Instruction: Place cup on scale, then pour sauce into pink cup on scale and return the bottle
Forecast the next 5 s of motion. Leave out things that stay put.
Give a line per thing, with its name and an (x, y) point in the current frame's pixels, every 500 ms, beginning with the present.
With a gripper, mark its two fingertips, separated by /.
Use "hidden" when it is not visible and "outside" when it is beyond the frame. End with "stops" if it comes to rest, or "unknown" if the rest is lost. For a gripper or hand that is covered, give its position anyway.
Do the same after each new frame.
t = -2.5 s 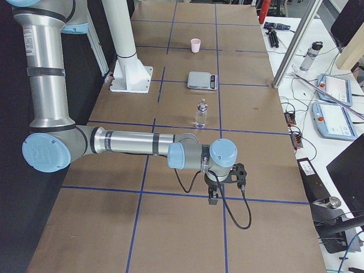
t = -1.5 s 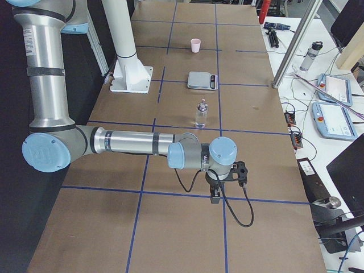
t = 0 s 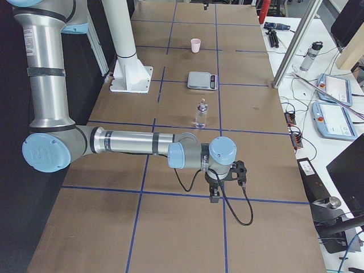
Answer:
pink cup: (196, 46) (196, 46) (196, 46) (196, 46) (196, 46) (196, 46) (196, 46) (195, 44) (195, 42) (198, 51) (201, 63)
robot's left gripper: (206, 8)/(205, 11) (198, 25)/(198, 30) (199, 31)/(200, 36) (198, 33)/(199, 39) (196, 35)/(197, 41) (195, 37)/(195, 43) (195, 40)/(195, 42) (194, 40)/(194, 40) (193, 37)/(193, 37) (199, 45)/(199, 45) (200, 61)/(201, 61)
robot's right gripper: (211, 178)/(212, 198) (213, 175)/(215, 195) (215, 171)/(218, 191) (216, 170)/(218, 190) (216, 169)/(218, 189) (216, 170)/(218, 190) (215, 170)/(218, 190) (216, 170)/(218, 190) (216, 166)/(219, 186) stops

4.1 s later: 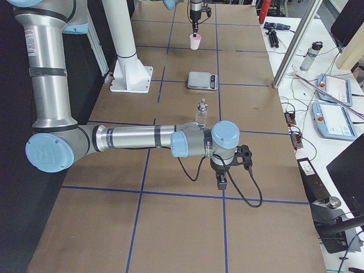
pink cup: (195, 42) (198, 53) (201, 65) (202, 68) (201, 70) stops
robot's left gripper: (194, 37)/(194, 37) (200, 49)/(200, 49) (200, 62)/(200, 62) (198, 64)/(198, 65) (198, 65)/(198, 65) (199, 66)/(199, 66) (199, 64)/(202, 67) (199, 57)/(204, 63) (199, 44)/(201, 49) (201, 36)/(203, 41) (205, 30)/(205, 35)
robot's right gripper: (217, 166)/(220, 186) (217, 165)/(220, 185) (217, 165)/(220, 185) (213, 155)/(215, 174) (208, 145)/(209, 163) (206, 141)/(207, 159) (205, 137)/(206, 155) (200, 124)/(199, 141) (191, 107)/(189, 122) (184, 95)/(181, 109) (180, 103)/(178, 116)

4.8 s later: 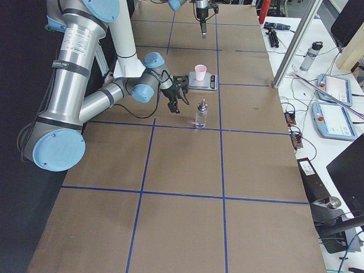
robot's left gripper: (203, 33)/(204, 38) (208, 25)/(208, 30) (212, 18)/(211, 24) (216, 12)/(214, 19) stops
robot's right gripper: (180, 99)/(179, 113) (180, 105)/(179, 118) (184, 109)/(184, 122) (188, 110)/(188, 122) (188, 107)/(189, 118) (190, 107)/(191, 118) (193, 111)/(194, 121) (197, 110)/(197, 121) (200, 111)/(200, 121) (201, 113)/(202, 123) (202, 112)/(203, 122)

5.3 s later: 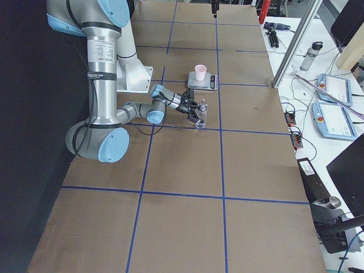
clear glass sauce bottle: (201, 114) (202, 111) (203, 108) (207, 102) (210, 96) (212, 92) (215, 87) (215, 85) (213, 84) (209, 81) (206, 78)
robot's left gripper: (217, 11)/(215, 18) (217, 10)/(215, 17) (217, 10)/(215, 17) (217, 9)/(215, 16) (217, 6)/(214, 13) (216, 0)/(213, 8) outside/(212, 7) outside/(212, 7) outside/(212, 5) outside/(211, 0) outside
robot's right gripper: (203, 112)/(204, 122) (205, 112)/(205, 120) (207, 105)/(208, 112) (208, 103)/(211, 108) (213, 93)/(216, 98) (216, 88)/(220, 93) (218, 86)/(221, 91) (219, 86)/(222, 90) (216, 87)/(219, 88) (211, 81)/(214, 80) (208, 79)/(211, 76)

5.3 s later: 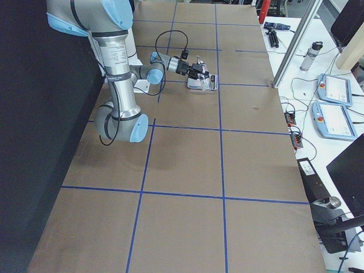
clear glass sauce bottle: (204, 76) (207, 75) (211, 75) (212, 76) (211, 77) stops
robot's right gripper: (206, 79)/(209, 75) (209, 77)/(211, 73) (214, 76)/(217, 72) (215, 81)/(218, 76) (215, 81)/(217, 76) (214, 81)/(216, 76) (213, 82)/(214, 76) (213, 82)/(214, 76) (213, 80)/(213, 73) stops

